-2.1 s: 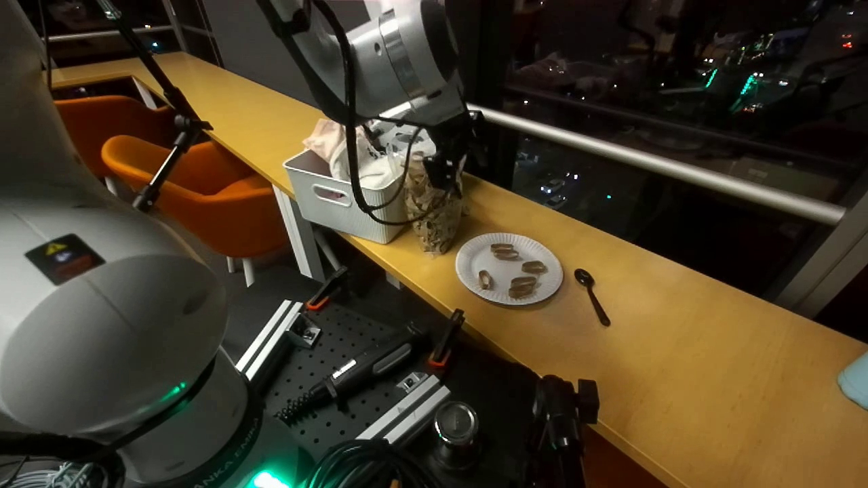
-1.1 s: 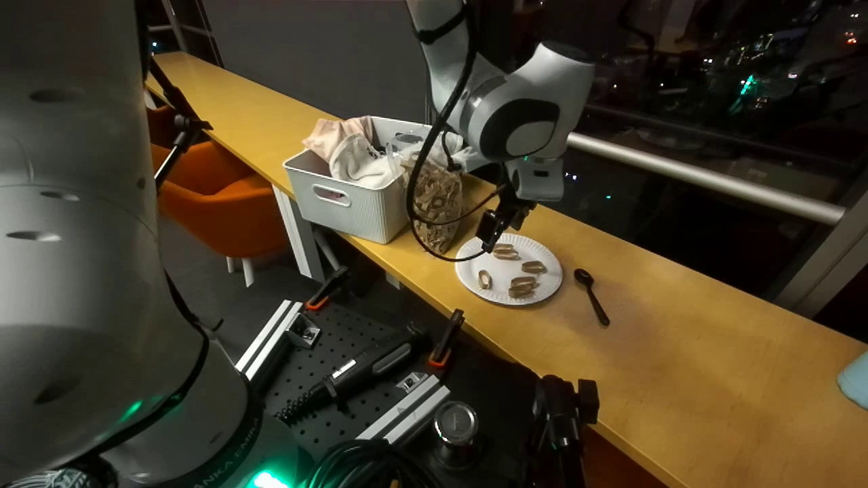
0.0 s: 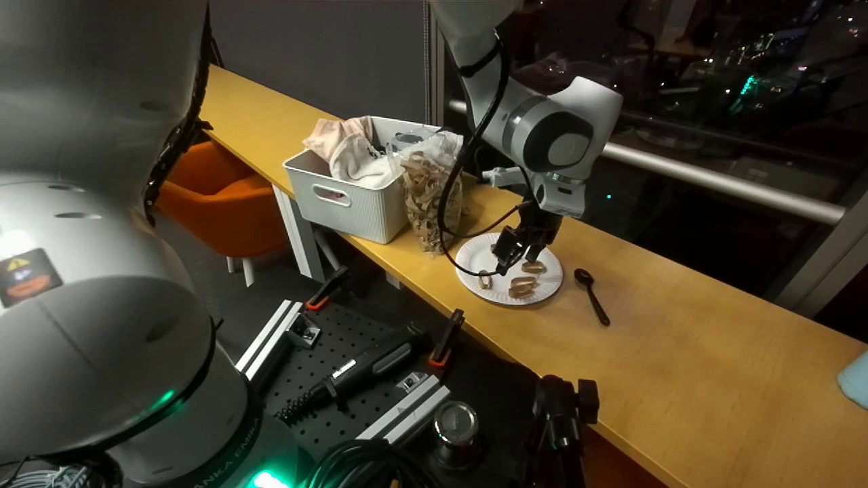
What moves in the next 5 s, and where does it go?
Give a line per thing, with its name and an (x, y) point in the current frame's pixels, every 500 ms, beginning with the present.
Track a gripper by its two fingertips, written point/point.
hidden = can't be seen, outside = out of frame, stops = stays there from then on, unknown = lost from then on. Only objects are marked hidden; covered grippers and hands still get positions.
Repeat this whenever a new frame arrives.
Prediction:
brown ring-shaped snack: (534, 267) (534, 267) (534, 267) (529, 268) (529, 268) (529, 268) (528, 270) (527, 271) (529, 271) (527, 263) (506, 251)
gripper: (502, 273)/(528, 262) (522, 271)/(550, 259) (524, 281)/(547, 267) (521, 277)/(545, 263) (516, 271)/(539, 256) (515, 272)/(538, 258) (511, 279)/(534, 266) (519, 278)/(530, 272) (526, 274)/(527, 273) (527, 261)/(528, 261) (503, 251)/(504, 251)

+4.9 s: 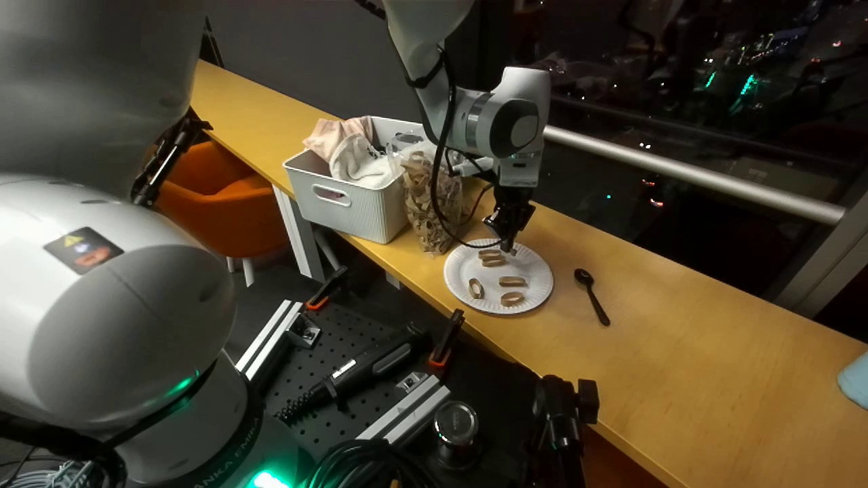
brown ring-shaped snack: (490, 253) (490, 253) (490, 253) (490, 253) (489, 254) (488, 256) (491, 253) (493, 249) (498, 238) (507, 202) (484, 135)
brown ring-shaped snack: (494, 262) (494, 262) (494, 262) (494, 262) (493, 262) (492, 263) (492, 259) (492, 255) (495, 243) (504, 208) (481, 141)
brown ring-shaped snack: (509, 249) (492, 264) (488, 267) (488, 267) (488, 267) (487, 270) (492, 269) (496, 269) stops
gripper: (507, 250)/(508, 249) (491, 264)/(502, 259) (485, 259)/(507, 249) (486, 250)/(507, 240) (478, 260)/(501, 250) (477, 266)/(498, 256) (486, 262)/(492, 260) (491, 259)/(492, 259) (502, 239)/(503, 239) (512, 203)/(513, 203) (495, 130)/(496, 129)

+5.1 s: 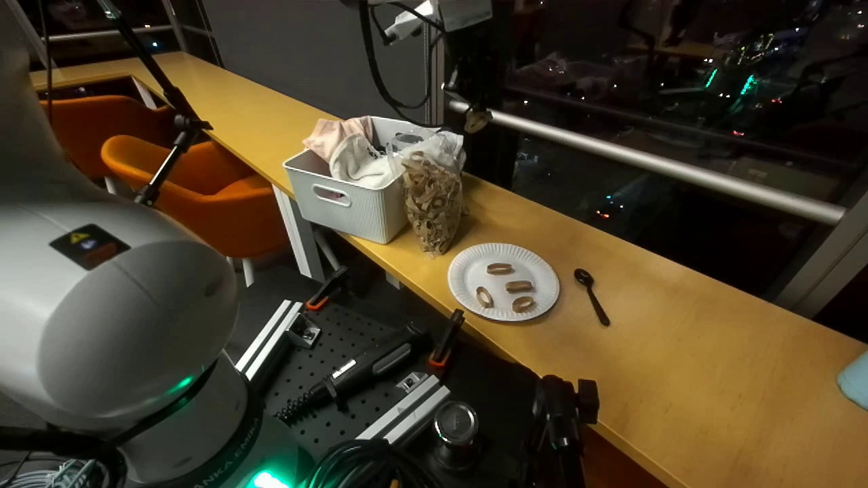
brown ring-shaped snack: (477, 117) (445, 113) (433, 124) (424, 134) (416, 152) hidden hidden hidden hidden hidden hidden
brown ring-shaped snack: (475, 123) (442, 120) (431, 130) (421, 139) (416, 159) hidden hidden hidden hidden hidden hidden
gripper: (481, 114)/(481, 114) (442, 107)/(442, 106) (433, 120)/(434, 119) (424, 128)/(424, 127) (417, 141)/(420, 129) (432, 140)/(443, 113) (462, 193)/(481, 167) (467, 236)/(489, 216) (472, 266)/(494, 249) (463, 278)/(486, 264) (463, 284)/(488, 272)

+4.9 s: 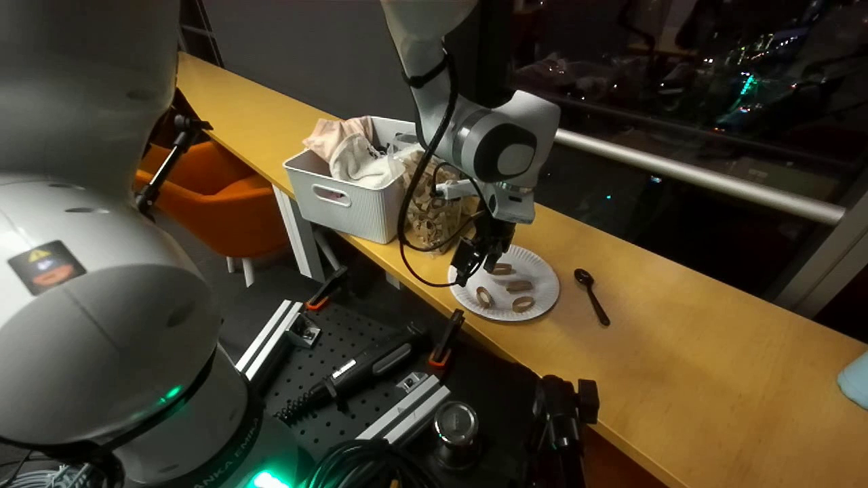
brown ring-shaped snack: (499, 268) (499, 268) (499, 268) (499, 269) (499, 276) (499, 282) (500, 280) (505, 277) (514, 279) (522, 281) (522, 281)
brown ring-shaped snack: (519, 286) (519, 286) (519, 286) (519, 287) (514, 295) (510, 301) (510, 297) (510, 293) (513, 296) stops
brown ring-shaped snack: (523, 304) (523, 304) (523, 304) (523, 304) (512, 314) (503, 321) (501, 319) (495, 313) stops
gripper: (462, 284)/(487, 271) (466, 288)/(493, 277) (464, 293)/(494, 284) (466, 289)/(494, 281) (475, 296)/(485, 293) (481, 295)/(481, 295) (484, 280)/(485, 280) (482, 276)/(489, 274) (489, 284)/(515, 276) (496, 282)/(531, 271) (489, 293)/(525, 282)

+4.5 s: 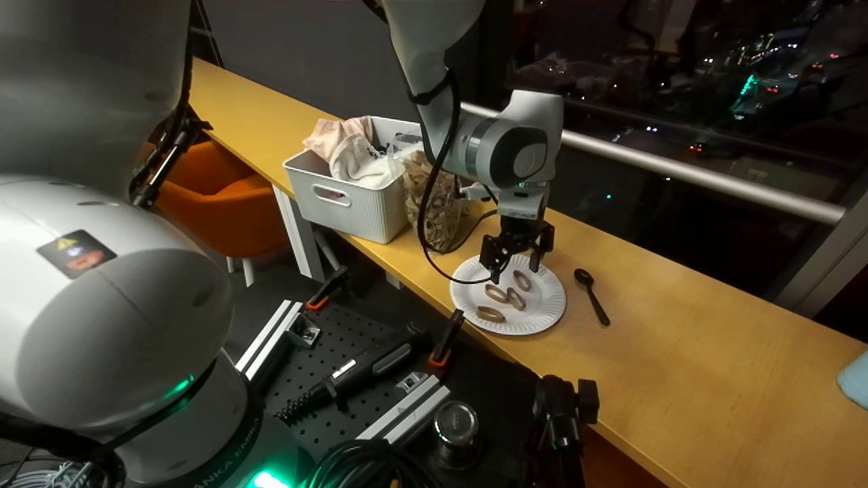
brown ring-shaped snack: (515, 298) (515, 298) (515, 298) (515, 298) (515, 298) (517, 298) (526, 295) (526, 289) (531, 246) (530, 181) (480, 133)
brown ring-shaped snack: (496, 294) (496, 294) (496, 294) (496, 294) (496, 294) (499, 293) (509, 289) (510, 284) (513, 244) (511, 183) (462, 137)
gripper: (496, 281)/(532, 270) (488, 293)/(524, 282) (493, 294)/(530, 282) (494, 291)/(531, 279) (497, 291)/(533, 278) (503, 293)/(526, 285) (513, 290)/(515, 290) (514, 283)/(515, 282) (520, 245)/(521, 245) (526, 168)/(527, 167) (463, 103)/(464, 102)

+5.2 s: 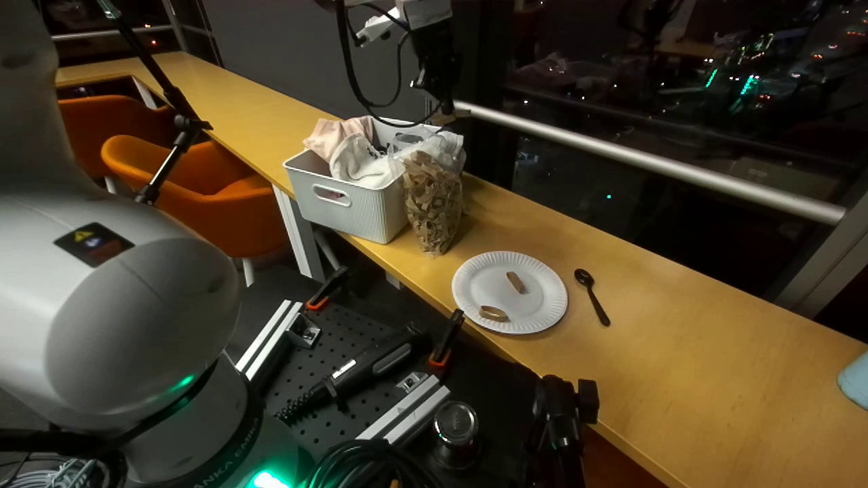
brown ring-shaped snack: (460, 114) (431, 132) (426, 139) hidden hidden hidden hidden hidden hidden hidden hidden
brown ring-shaped snack: (442, 118) (414, 137) (411, 153) hidden hidden hidden hidden hidden hidden hidden hidden
gripper: (450, 113)/(451, 112) (430, 127)/(431, 127) (415, 137)/(418, 133) (414, 151)/(428, 133) (458, 206)/(487, 179) (466, 263)/(496, 240) (472, 288)/(501, 272) (475, 285)/(503, 273) (465, 296)/(496, 287) (473, 301)/(505, 292) (480, 305)/(513, 294)

